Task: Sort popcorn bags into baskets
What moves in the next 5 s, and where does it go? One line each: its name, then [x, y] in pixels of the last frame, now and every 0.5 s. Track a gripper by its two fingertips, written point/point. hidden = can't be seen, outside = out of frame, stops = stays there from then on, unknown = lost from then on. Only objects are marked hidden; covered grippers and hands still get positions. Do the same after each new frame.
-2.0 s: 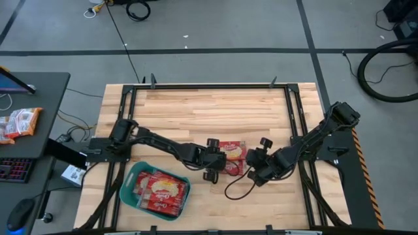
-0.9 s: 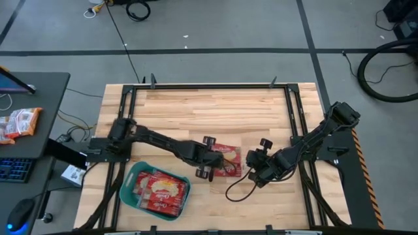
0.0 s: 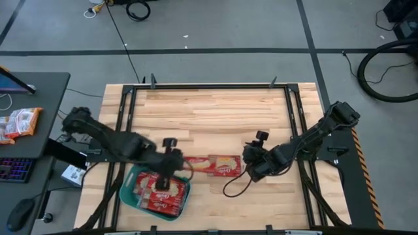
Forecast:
red popcorn bag: [197, 164] [164, 186] stops
robot's left gripper: [181, 167]/[181, 168] [149, 190]/[149, 191] [144, 194]/[144, 195] [147, 200]/[147, 202] [151, 198]/[151, 206] [178, 166]/[179, 173] [184, 148]/[185, 154] [194, 151]/[193, 157] [198, 141]/[198, 147] [195, 144]/[195, 150] [196, 149]/[195, 157]
robot's right gripper: [245, 147]/[246, 143] [242, 144]/[243, 141] [239, 145]/[240, 141] [239, 145]/[239, 142] [238, 145]/[239, 141] [231, 156]/[231, 152] [231, 172]/[231, 166] [236, 175]/[236, 168] [228, 180]/[227, 173] [226, 175]/[225, 171] [228, 171]/[228, 170]

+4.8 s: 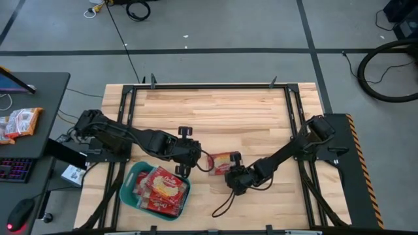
red popcorn bag: [224, 163] [222, 161] [220, 159] [217, 162] [207, 164] [175, 180] [162, 193] [164, 192] [166, 193] [167, 181] [172, 168]
robot's left gripper: [195, 147]/[195, 153] [198, 150]/[196, 161] [211, 154]/[208, 165] [210, 156]/[209, 162] [197, 159]/[196, 160] [164, 175]/[164, 177] [147, 188]/[146, 190] [155, 195]/[155, 197] [155, 193]/[153, 198] [153, 190]/[152, 204] [162, 170]/[163, 179]
robot's right gripper: [226, 173]/[226, 173] [228, 168]/[228, 168] [227, 163]/[227, 163] [224, 163]/[224, 163] [231, 161]/[231, 159] [236, 157]/[236, 155] [235, 153]/[235, 151] [229, 146]/[229, 144] [224, 140]/[225, 138] [223, 140]/[223, 137] [223, 143]/[223, 141]

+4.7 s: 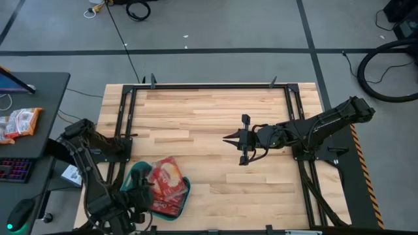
red popcorn bag: [168, 176] [176, 162] [183, 147] [185, 145] [185, 145] [185, 145] [185, 145] [186, 147] [189, 149] [191, 149] [194, 148]
robot's left gripper: [154, 185]/[154, 197] [165, 166]/[166, 174] [172, 160]/[173, 166] [184, 144]/[184, 148] [182, 134]/[184, 138] [177, 137]/[180, 144] [179, 134]/[184, 139] [179, 140]/[185, 145] [184, 142]/[185, 143] [187, 140]/[187, 141] [191, 141]/[191, 141]
robot's right gripper: [223, 140]/[223, 138] [221, 148]/[221, 146] [209, 153]/[208, 148] [213, 145]/[212, 139] [213, 147]/[212, 142] [212, 146]/[211, 140] [213, 144]/[212, 139] [214, 148]/[212, 143] [213, 145]/[212, 140] [214, 143]/[213, 137] [212, 140]/[211, 134]

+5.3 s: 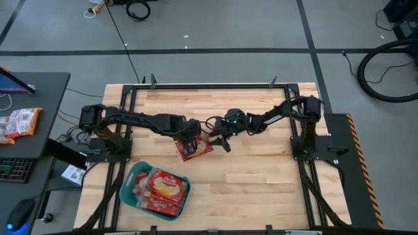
red popcorn bag: [194, 147] [195, 147] [195, 146] [194, 146] [191, 148] [178, 162] [165, 182] [161, 192] [159, 200] stops
robot's left gripper: [192, 139]/[192, 139] [194, 138]/[194, 139] [198, 138]/[199, 146] [193, 145]/[194, 151] [189, 150]/[190, 151] [176, 161]/[176, 162] [158, 185]/[158, 187] [154, 194]/[154, 196] [148, 200]/[147, 204] [134, 197]/[135, 209] [138, 186]/[138, 196]
robot's right gripper: [208, 144]/[207, 138] [203, 143]/[203, 141] [202, 145]/[202, 144] [202, 143]/[202, 141] [205, 144]/[204, 141] [215, 141]/[214, 134] [217, 148]/[216, 142] [217, 146]/[215, 139] stops

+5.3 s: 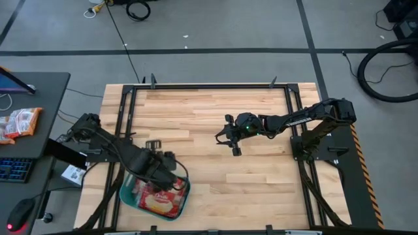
robot's left gripper: [159, 163]/[160, 172] [178, 142]/[178, 147] [189, 138]/[189, 139] [179, 128]/[180, 129] [164, 119]/[164, 120] [157, 118]/[157, 118] [153, 118]/[153, 118] [155, 123]/[155, 123] [157, 135]/[157, 135] [160, 140]/[160, 140] [161, 140]/[161, 141]
robot's right gripper: [217, 144]/[215, 137] [225, 136]/[224, 129] [229, 136]/[228, 129] [238, 121]/[237, 115] [246, 116]/[246, 113] [252, 118]/[252, 116] [255, 121]/[255, 121] stops

